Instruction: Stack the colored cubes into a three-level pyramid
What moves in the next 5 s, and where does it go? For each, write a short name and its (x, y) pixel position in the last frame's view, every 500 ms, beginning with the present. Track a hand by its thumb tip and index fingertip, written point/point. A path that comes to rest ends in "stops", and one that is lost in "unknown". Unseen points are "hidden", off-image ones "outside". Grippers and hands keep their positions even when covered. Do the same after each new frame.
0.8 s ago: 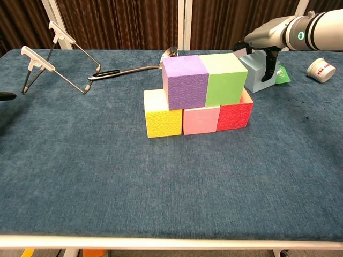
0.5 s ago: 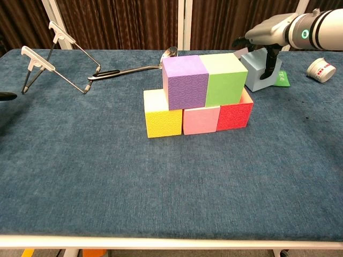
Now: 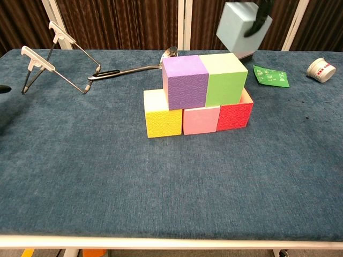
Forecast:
light blue cube: (244, 28) (226, 8) (217, 29) (211, 39) (208, 38) (206, 40) (207, 42) (205, 43) (204, 43) (205, 45) (202, 46)
right robot hand: (245, 36)/(224, 0) (226, 8)/(201, 0) (214, 37)/(188, 0) (208, 47)/(181, 0) (205, 47)/(177, 1) (202, 48)/(176, 5) (202, 50)/(176, 7) (200, 51)/(174, 8) stops

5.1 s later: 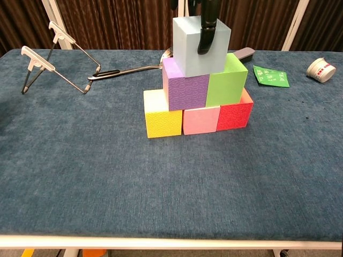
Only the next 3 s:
right robot hand: (200, 53)/(174, 9) (200, 50)/(173, 5) (196, 52)/(170, 5) (197, 52)/(171, 6) (196, 50)/(171, 4) (195, 47)/(170, 1) outside

